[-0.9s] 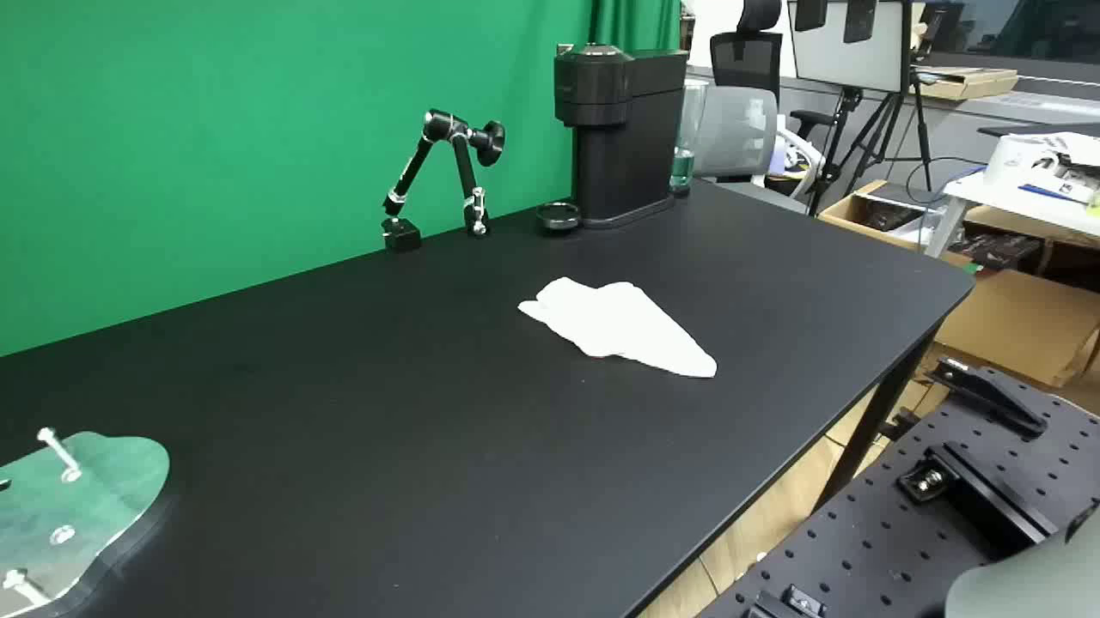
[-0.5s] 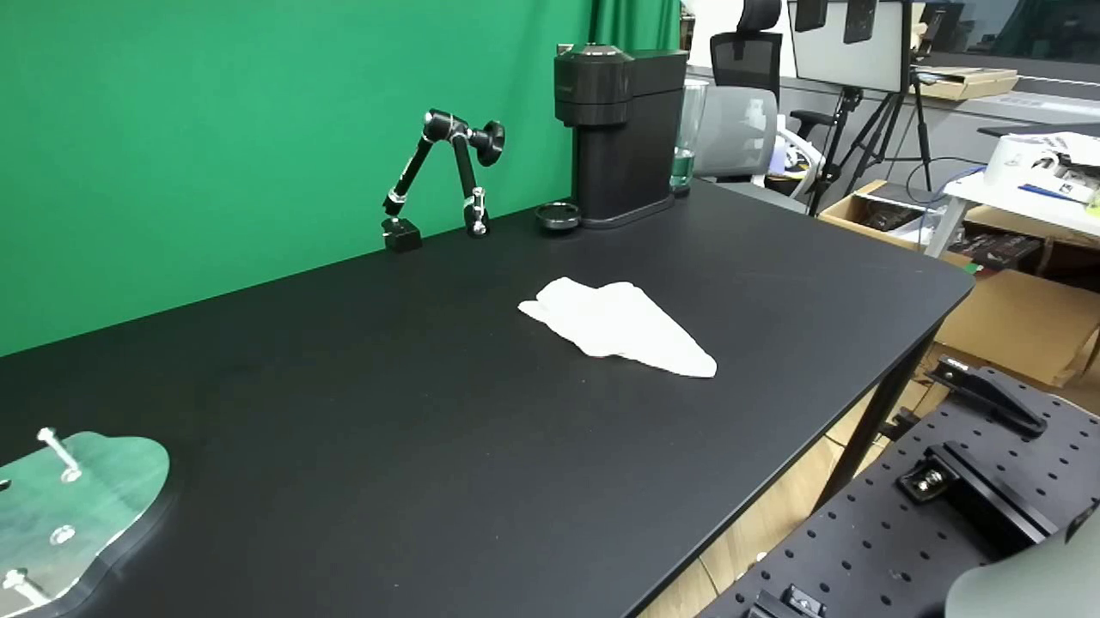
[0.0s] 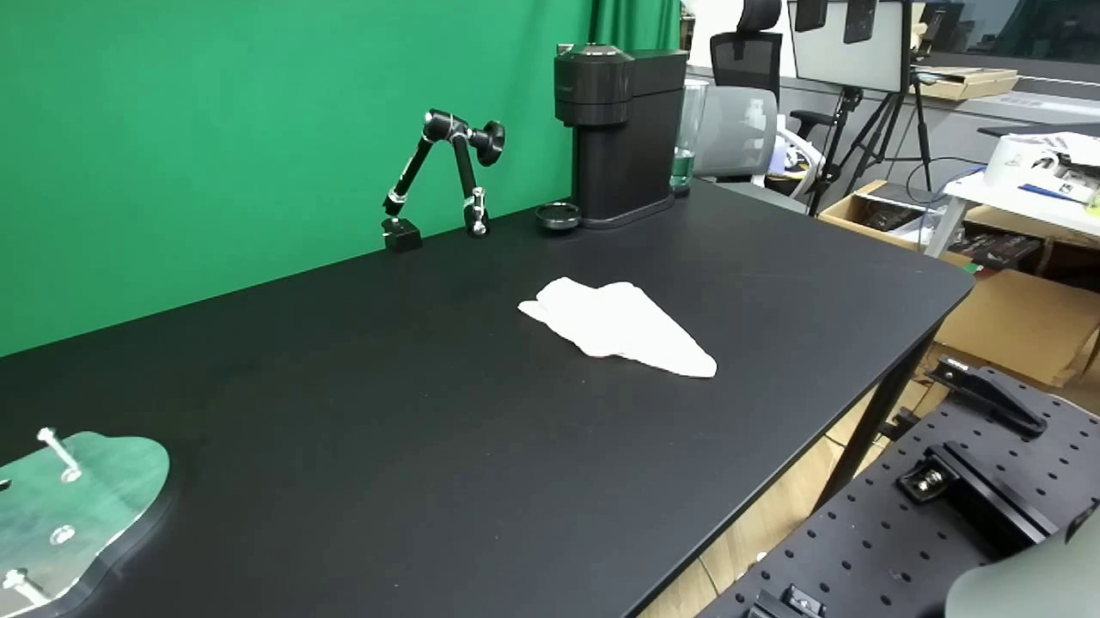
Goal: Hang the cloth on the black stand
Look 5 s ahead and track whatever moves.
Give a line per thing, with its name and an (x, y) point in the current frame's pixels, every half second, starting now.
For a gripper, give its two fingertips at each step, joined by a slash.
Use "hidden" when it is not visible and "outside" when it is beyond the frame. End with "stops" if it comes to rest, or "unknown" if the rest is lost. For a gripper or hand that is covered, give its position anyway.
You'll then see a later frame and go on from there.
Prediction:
white cloth: (615, 324) (615, 324) (615, 324) (615, 324) (615, 324) (615, 324) (615, 325) (615, 326) (608, 315) (577, 260) (533, 204)
gripper: (853, 38)/(811, 29) (775, 73)/(733, 83) (686, 162)/(649, 188) (683, 207)/(648, 236) (677, 234)/(644, 265) (666, 284)/(628, 313) (648, 285)/(608, 312) (637, 301)/(614, 316) (618, 294)/(616, 295) (595, 224)/(595, 225) (517, 142)/(517, 142)

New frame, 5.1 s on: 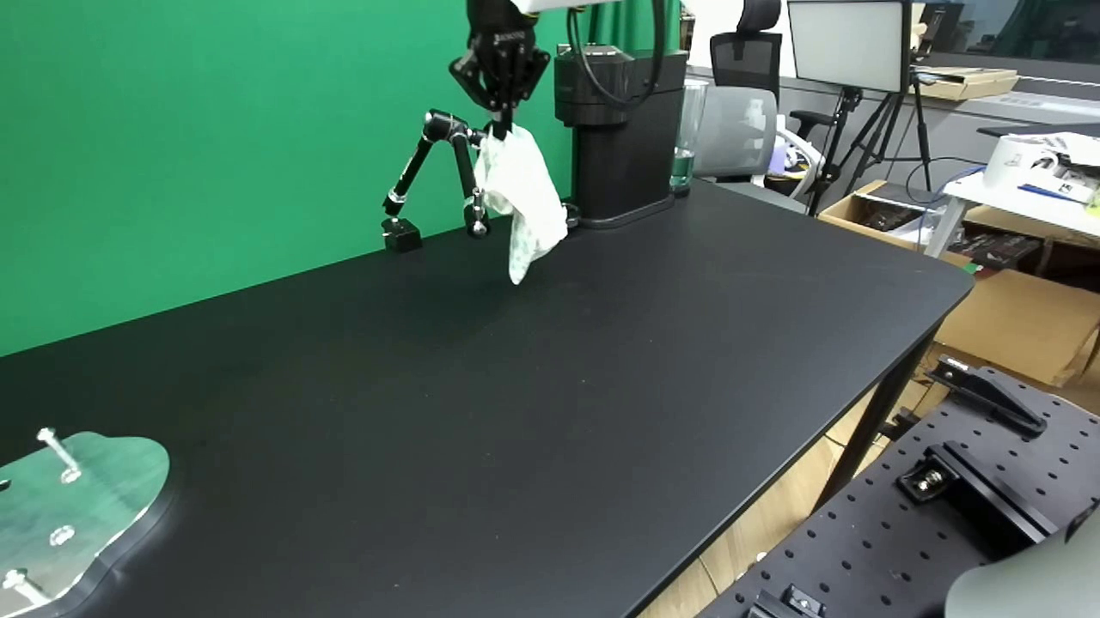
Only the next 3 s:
white cloth: (522, 196) (460, 175) (449, 194) (464, 220) (477, 241) stops
gripper: (502, 134)/(501, 135) (418, 117)/(417, 117) (408, 148)/(407, 149) (432, 168)/(432, 168) (468, 185)/(452, 190) (490, 173)/(445, 186) (496, 146)/(438, 160)

